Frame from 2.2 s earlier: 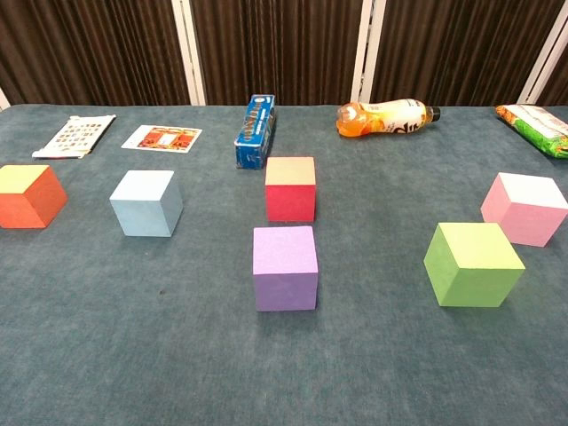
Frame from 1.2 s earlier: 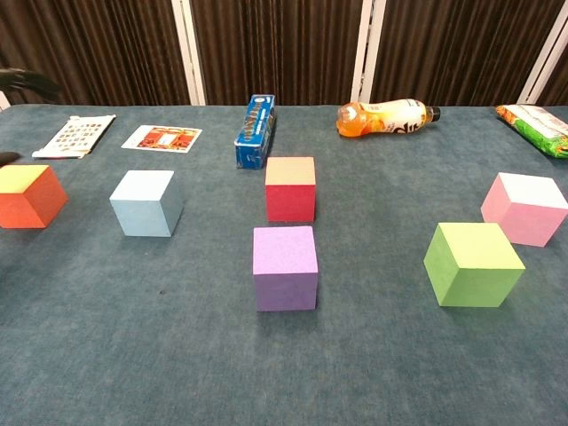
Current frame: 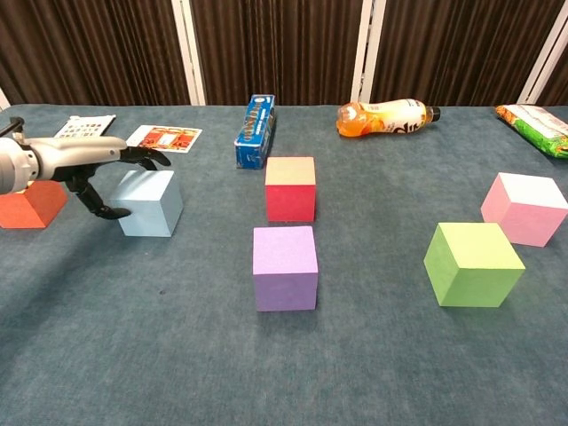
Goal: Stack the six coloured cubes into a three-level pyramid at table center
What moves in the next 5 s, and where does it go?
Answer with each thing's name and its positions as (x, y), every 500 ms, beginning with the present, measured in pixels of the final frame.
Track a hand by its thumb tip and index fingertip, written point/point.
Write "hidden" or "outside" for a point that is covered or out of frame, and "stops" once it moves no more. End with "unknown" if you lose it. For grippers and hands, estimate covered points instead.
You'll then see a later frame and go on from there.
light blue cube: (146, 203) (181, 192) (209, 194) (209, 199) stops
red cube: (290, 189) (290, 189) (290, 189) (290, 189) (290, 189) (290, 189) (290, 189) (291, 190) (280, 194) (265, 198) (257, 198)
left robot hand: (130, 212)/(169, 164) (169, 199)/(196, 159) (197, 201)/(225, 160) (193, 207)/(227, 157) (130, 183)/(163, 122) (75, 171)/(106, 103) (62, 180)/(93, 110) (58, 180)/(88, 110) (54, 181)/(84, 111) (52, 184)/(83, 114) (51, 187)/(82, 118)
right robot hand: outside outside outside outside outside (439, 179)/(401, 95) (326, 191)/(307, 133) (292, 203)/(286, 156) (274, 206)/(275, 162) (259, 209)/(262, 164) (250, 209)/(253, 164)

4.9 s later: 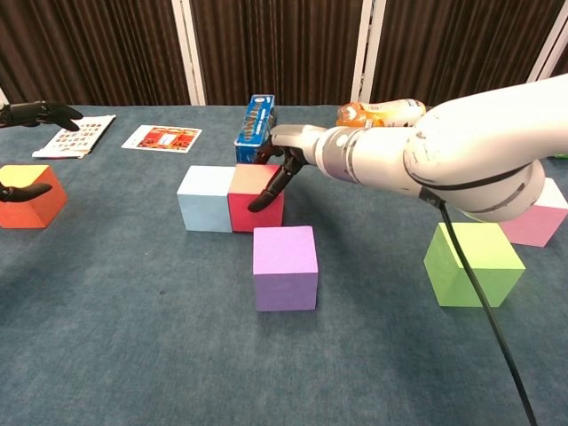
purple cube: (285, 268) (285, 268) (285, 268) (285, 268) (285, 268) (285, 268) (285, 268) (298, 243) (332, 177) (330, 173) (312, 187)
left robot hand: (51, 186)/(83, 117) (51, 190)/(82, 121) (51, 191)/(82, 123) (51, 192)/(81, 123) (50, 187)/(81, 117) (42, 182)/(72, 111) (27, 183)/(58, 110) (16, 185)/(46, 111) (11, 184)/(40, 109) (14, 185)/(43, 113) (14, 191)/(43, 120)
right robot hand: (249, 209)/(253, 164) (250, 209)/(255, 165) (246, 209)/(250, 165) (247, 209)/(248, 158) (295, 199)/(280, 133) (359, 222)/(324, 145) (335, 282)/(304, 208) (314, 266)/(300, 201) (341, 193)/(337, 136) (336, 183)/(336, 138) (319, 197)/(319, 154)

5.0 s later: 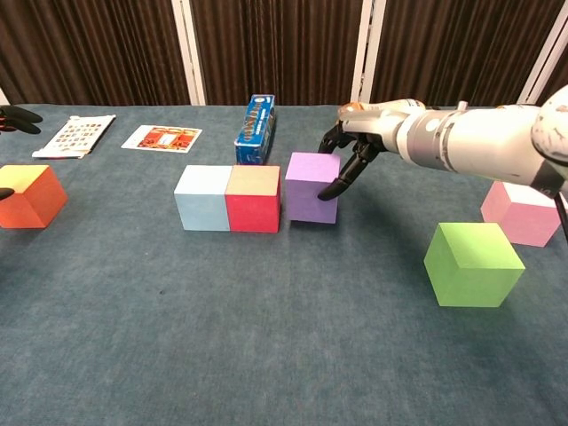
red cube: (254, 199) (254, 199) (253, 199) (251, 198) (248, 199) (246, 199) stops
purple cube: (312, 187) (307, 193) (302, 194) (299, 194) (297, 198) (296, 201) stops
left robot hand: (14, 191)/(43, 120) (16, 193)/(44, 123) (18, 194)/(46, 124) (20, 194)/(47, 124) (16, 197)/(44, 128) (16, 199)/(44, 130) (17, 201)/(44, 132) (16, 199)/(43, 129) (15, 199)/(42, 130) (13, 202)/(42, 138) (13, 204)/(45, 148)
right robot hand: (319, 197)/(319, 154) (313, 202)/(312, 160) (310, 203)/(308, 160) (306, 204)/(304, 160) (304, 209)/(300, 166) (304, 212)/(295, 166) (316, 202)/(305, 151) (342, 177)/(332, 124) (321, 187)/(315, 138) (375, 154)/(367, 97) (473, 101)/(460, 30)

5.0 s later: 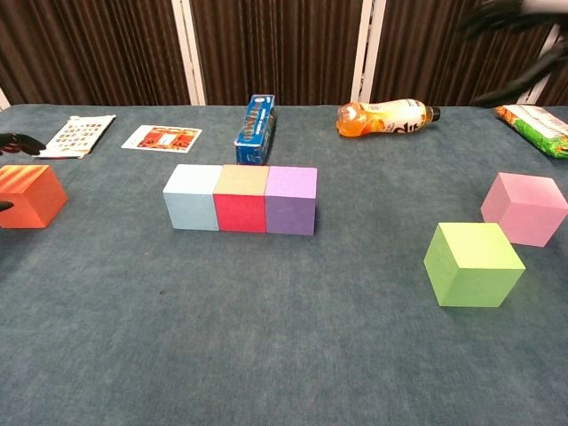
orange cube: (27, 196) (26, 188) (32, 193) (74, 162) (143, 121) (207, 128) (217, 150) (217, 158) (213, 156) stops
left robot hand: (13, 204)/(45, 148) (9, 201)/(39, 150) (12, 198)/(41, 155) (57, 166)/(84, 128) (127, 124)/(152, 82) (196, 130)/(219, 85) (209, 154)/(233, 115) (209, 161)/(232, 123) (205, 159)/(228, 122) stops

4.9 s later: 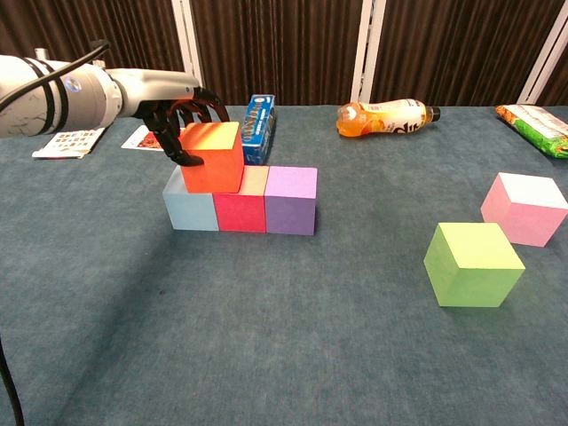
left robot hand: (203, 162)/(228, 122) (204, 162)/(231, 121) (206, 162)/(234, 121) (201, 171)/(237, 121) (156, 148)/(184, 85) (140, 181)/(166, 125) (158, 197)/(183, 146) (168, 194)/(194, 145) (137, 176)/(162, 121) (69, 159)/(94, 89) (21, 172)/(48, 93)
right robot hand: outside outside outside outside outside outside outside outside outside (549, 226)/(530, 153) (502, 281)/(461, 213)

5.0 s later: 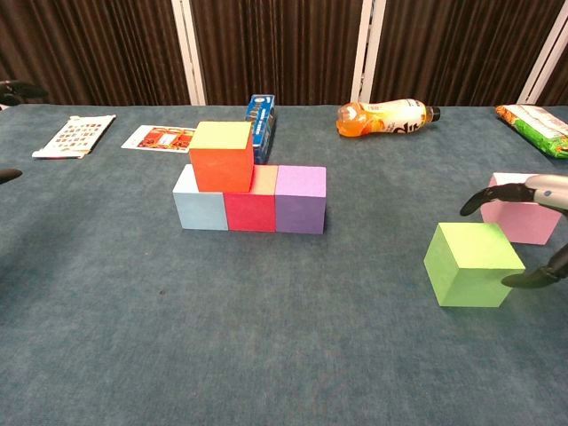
green cube: (473, 264) (480, 258) (464, 168) (363, 124) (315, 142) (295, 155) (290, 155) (285, 156) (282, 156) stops
left robot hand: (21, 172)/(48, 93) (21, 184)/(48, 106) (5, 174)/(32, 92) (0, 173)/(11, 92) (0, 177)/(6, 97) (0, 181)/(7, 103) (0, 184)/(6, 105) (0, 186)/(6, 109) (0, 189)/(7, 112) (0, 191)/(9, 114) (0, 193)/(10, 116)
right robot hand: (502, 281)/(461, 213) (486, 276)/(467, 216) (474, 184)/(453, 117) (368, 133)/(353, 81) (315, 148)/(309, 103) (291, 162)/(289, 118) (286, 162)/(285, 119) (281, 163)/(282, 120) (279, 165)/(279, 121) stops

